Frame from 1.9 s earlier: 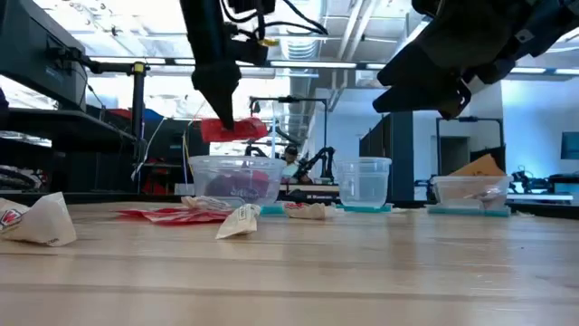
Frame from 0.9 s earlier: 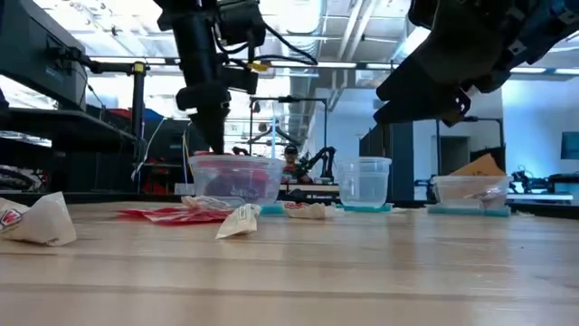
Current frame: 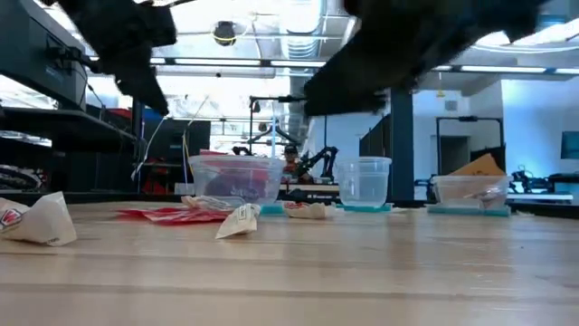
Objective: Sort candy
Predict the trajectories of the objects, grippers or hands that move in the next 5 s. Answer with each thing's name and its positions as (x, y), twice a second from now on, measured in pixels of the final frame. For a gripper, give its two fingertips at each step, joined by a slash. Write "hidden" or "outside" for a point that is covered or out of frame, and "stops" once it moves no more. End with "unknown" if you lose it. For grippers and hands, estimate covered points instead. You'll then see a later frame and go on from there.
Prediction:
red candy packet: (188, 216) (188, 216) (187, 214) (230, 114) (238, 154) (238, 169) stops
red candy packet: (161, 213) (161, 213) (154, 213) (155, 213) (156, 213) (156, 213) (162, 209) (141, 179) (151, 147) (208, 110) (211, 139)
white and red candy wrapper: (212, 204) (212, 204) (206, 204) (206, 204) (206, 204) (206, 204) (215, 205) (227, 208) (234, 209) stops
left gripper: (167, 116)/(163, 113) (134, 172)/(127, 168) (150, 161)/(145, 158) (152, 160)/(146, 157) (159, 160)/(152, 157) (155, 184)/(136, 181) (155, 213)/(147, 210) (136, 181)/(130, 178) (148, 147)/(143, 144) (204, 113)/(201, 110) (208, 141)/(204, 138)
right gripper: (305, 89)/(305, 111) (194, 205)/(204, 201) (205, 219)/(209, 216) (232, 114)/(237, 112) (245, 115)/(253, 114) (286, 84)/(292, 82) (332, 104)/(336, 103) (366, 66)/(367, 79) (384, 57)/(384, 77) (380, 90)/(380, 110) (378, 120)/(379, 135)

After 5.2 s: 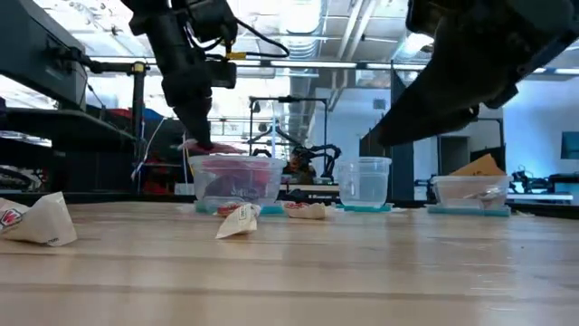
red candy packet: (230, 168) (232, 173) (233, 175) (233, 175) (233, 175) (233, 175) (245, 171) (261, 167) (338, 116) (432, 180) (438, 193)
red candy packet: (238, 169) (241, 174) (242, 176) (242, 176) (242, 176) (242, 176) (253, 173) (268, 169) (346, 120) (446, 186) (452, 198)
red candy packet: (212, 149) (224, 163) (230, 169) (232, 169) (232, 169) (232, 169) (243, 165) (258, 159) (334, 106) (427, 170) (433, 183)
purple Skittles packet: (235, 187) (235, 188) (235, 188) (235, 188) (235, 188) (235, 188) (244, 184) (256, 178) (328, 129) (413, 186) (422, 202)
large clear round container: (237, 181) (237, 181) (237, 181) (237, 181) (237, 181) (237, 181) (248, 176) (264, 169) (342, 115) (435, 173) (443, 189)
left gripper: (209, 149)/(205, 147) (221, 163)/(210, 159) (226, 148)/(215, 144) (222, 112)/(218, 109) (192, 121)/(189, 119) (177, 125)/(174, 122) (174, 125)/(170, 123) (173, 126)/(169, 123) (174, 126)/(171, 123) (184, 121)/(181, 118) (188, 125)/(184, 122)
right gripper: (377, 129)/(379, 142) (374, 126)/(377, 144) (372, 124)/(376, 145) (364, 122)/(368, 141) (302, 107)/(306, 112) (271, 149)/(271, 140) (268, 172)/(268, 159) (270, 177)/(274, 166) (351, 108)/(355, 96) (448, 174)/(447, 162) (455, 176)/(448, 163)

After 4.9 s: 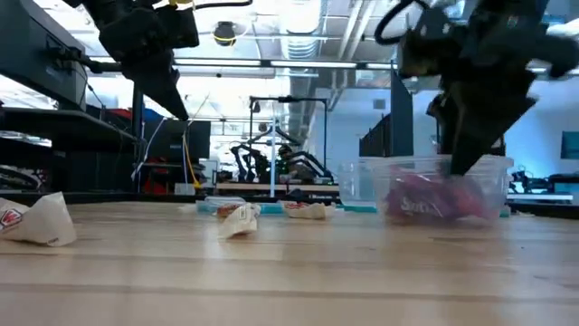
white and red candy wrapper: (234, 209) (234, 209) (234, 209) (230, 210) (224, 211) stops
left gripper: (187, 121)/(184, 119) (195, 153)/(188, 150) (203, 185)/(193, 181) (213, 198)/(200, 195) (224, 207)/(208, 205) (225, 148)/(218, 144) (208, 161)/(201, 156) (201, 188)/(204, 182) (202, 210)/(213, 204) (204, 210)/(211, 205) (207, 203)/(208, 199)
right gripper: (455, 178)/(448, 165) (452, 154)/(451, 146) (449, 130)/(454, 128) (453, 116)/(455, 125) (457, 105)/(455, 127) (427, 84)/(432, 86) (436, 109)/(440, 113) (423, 125)/(429, 134) (408, 132)/(415, 145) stops

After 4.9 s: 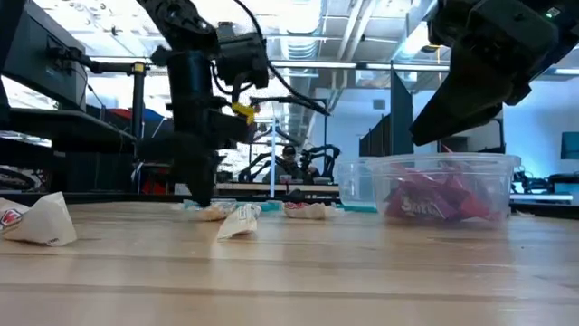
clear lid with teal rim: (231, 206) (231, 206) (238, 206) (245, 203) (236, 159) (216, 88) (197, 18) (226, 6) (266, 9) (306, 12) (415, 60)
left gripper: (204, 207)/(206, 204) (217, 185)/(215, 180) (233, 196)/(227, 190) (241, 208)/(236, 202) outside outside outside outside outside (204, 56)/(208, 36) (204, 94)/(205, 59)
right gripper: (411, 130)/(415, 144) (411, 130)/(415, 144) (412, 132)/(416, 146) (413, 133)/(416, 147) (390, 106)/(393, 120) (352, 60)/(354, 74) (313, 14)/(315, 29) (323, 4)/(325, 17) (344, 3)/(348, 13) (365, 2)/(372, 10) (455, 38)/(459, 34)

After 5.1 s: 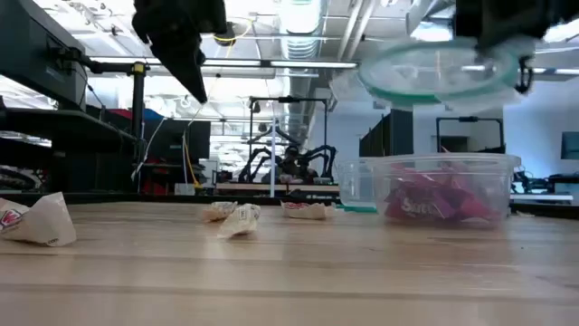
red candy packet: (439, 193) (439, 193) (439, 193) (438, 193) (437, 193) (438, 189) (439, 183) (441, 177) (447, 180) (453, 183) (455, 177)
red candy packet: (454, 199) (454, 199) (454, 199) (453, 199) (453, 199) (453, 196) (455, 190) (457, 185) (463, 185) (469, 185) (472, 185)
red candy packet: (435, 182) (435, 182) (435, 182) (435, 182) (434, 183) (434, 178) (434, 171) (434, 163) (439, 163) (443, 163) (442, 157)
purple Skittles packet: (423, 204) (423, 204) (423, 204) (422, 204) (421, 204) (420, 197) (420, 187) (419, 177) (424, 186) (430, 195) (428, 192)
large clear round container: (445, 189) (445, 189) (445, 189) (444, 189) (443, 189) (445, 185) (450, 179) (454, 172) (455, 170) (455, 167) (455, 163)
clear lid with teal rim: (440, 72) (447, 117) (448, 142) (447, 142) (446, 142) (449, 138) (455, 132) (461, 125) (451, 136) (440, 146) (434, 147)
left gripper: (204, 103)/(204, 65) (192, 142)/(196, 133) (192, 143)/(196, 136) (192, 143)/(196, 136) (192, 143)/(196, 136) (241, 133)/(246, 125) (324, 115)/(328, 107) (407, 98)/(411, 89) (404, 132)/(407, 124) (401, 167)/(404, 160) (406, 165)/(411, 156)
right gripper: (477, 47)/(479, 40) (483, 103)/(478, 94) (489, 125)/(471, 117) (484, 127)/(466, 119) (479, 129)/(462, 121) (491, 131)/(475, 122) (512, 134)/(501, 124) (534, 137)/(527, 126) (513, 119)/(505, 107) (493, 101)/(484, 89) (489, 99)/(481, 88)

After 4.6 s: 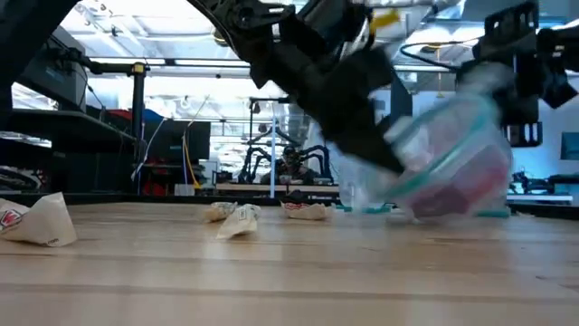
red candy packet: (454, 184) (456, 175) (457, 168) (447, 172) (443, 190) (443, 196) (443, 198) (443, 198) (449, 199) (460, 200) (470, 201)
red candy packet: (470, 185) (472, 185) (473, 186) (469, 187) (457, 192) (450, 202) (448, 206) (448, 206) (457, 207) (473, 208) (488, 210)
red candy packet: (444, 163) (441, 155) (439, 149) (436, 153) (433, 180) (434, 184) (434, 186) (434, 186) (441, 185) (452, 185) (463, 184)
purple Skittles packet: (431, 197) (428, 190) (425, 186) (417, 186) (416, 198) (413, 201) (413, 202) (413, 202) (417, 203) (424, 204) (431, 205)
large clear round container: (455, 167) (456, 162) (456, 158) (448, 160) (447, 177) (453, 186) (455, 189) (455, 189) (462, 189) (474, 188) (486, 187)
clear lid with teal rim: (438, 149) (433, 147) (429, 146) (433, 142) (439, 139) (451, 142) (456, 143) (456, 143) (463, 140) (476, 135) (488, 130)
left gripper: (401, 174)/(404, 167) (408, 162)/(413, 153) (413, 153)/(420, 142) (414, 149)/(422, 138) (410, 138)/(418, 128) (375, 107)/(380, 98) (340, 102)/(343, 95) (305, 115)/(307, 109) (298, 125)/(301, 119) (311, 133)/(314, 126) (324, 141)/(328, 134)
right gripper: (489, 98)/(479, 85) (489, 100)/(482, 88) (489, 101)/(484, 91) (501, 111)/(498, 100) (511, 123)/(510, 109) (500, 130)/(506, 122) (465, 133)/(478, 130) (415, 134)/(434, 136) (409, 132)/(430, 137) (433, 130)/(452, 134) (457, 127)/(475, 132)

